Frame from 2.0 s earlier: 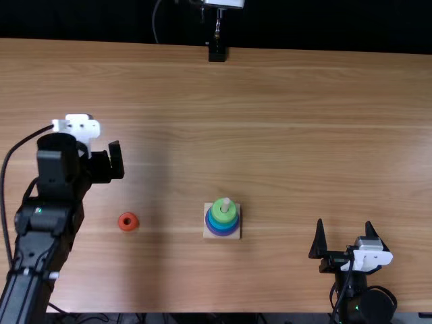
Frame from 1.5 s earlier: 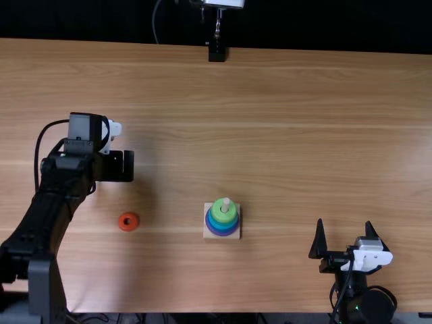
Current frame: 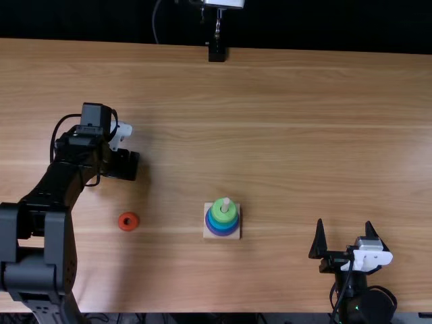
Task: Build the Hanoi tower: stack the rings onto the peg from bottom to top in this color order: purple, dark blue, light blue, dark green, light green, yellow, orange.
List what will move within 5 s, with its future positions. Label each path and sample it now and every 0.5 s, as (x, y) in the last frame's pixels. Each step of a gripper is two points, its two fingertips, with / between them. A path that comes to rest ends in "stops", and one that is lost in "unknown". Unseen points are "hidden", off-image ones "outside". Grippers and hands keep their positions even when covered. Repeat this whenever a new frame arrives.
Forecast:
robot's left gripper: (95, 163)/(132, 168) (97, 161)/(130, 165) (98, 168)/(119, 171) (132, 159)/(155, 166) (185, 175)/(210, 183) (210, 191)/(234, 199) (216, 188)/(240, 195) (218, 190)/(241, 198) stops

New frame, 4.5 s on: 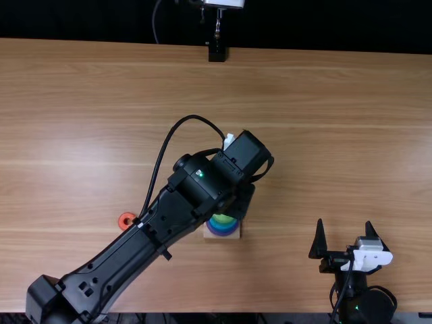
robot's left gripper: (217, 192)/(241, 200) (217, 192)/(241, 200) (212, 199)/(235, 207) (212, 198)/(236, 206) (213, 197)/(237, 205) (218, 194)/(241, 202) (200, 186)/(236, 196) (175, 152)/(220, 157) (109, 173)/(155, 176) (97, 209)/(139, 221) (104, 206)/(143, 218)

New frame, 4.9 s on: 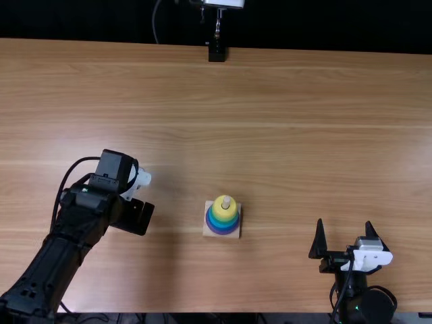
robot's left gripper: (103, 206)/(143, 218) (105, 209)/(144, 221) (106, 211)/(144, 223) (105, 218)/(143, 230) (112, 210)/(134, 217) (105, 218)/(127, 225) (99, 220)/(129, 230) (104, 220)/(124, 227) (102, 216)/(119, 221) (109, 189)/(129, 194) (146, 175)/(167, 181)

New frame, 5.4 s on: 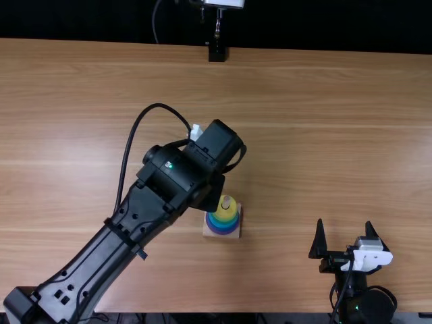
robot's left gripper: (186, 186)/(207, 192) (203, 196)/(223, 201) (213, 188)/(233, 194) (218, 192)/(239, 198) (217, 193)/(238, 199) (214, 197)/(234, 203) (206, 205)/(235, 214) (215, 169)/(255, 178) (137, 146)/(180, 144) (90, 183)/(135, 188) (81, 216)/(125, 221)

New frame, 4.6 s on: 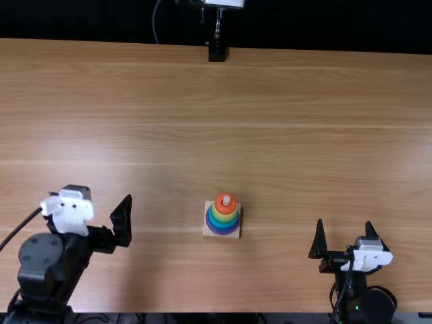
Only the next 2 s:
robot's left gripper: (86, 189)/(131, 195) (80, 218)/(124, 223) (78, 219)/(122, 224) (78, 217)/(122, 223) (78, 215)/(123, 222)

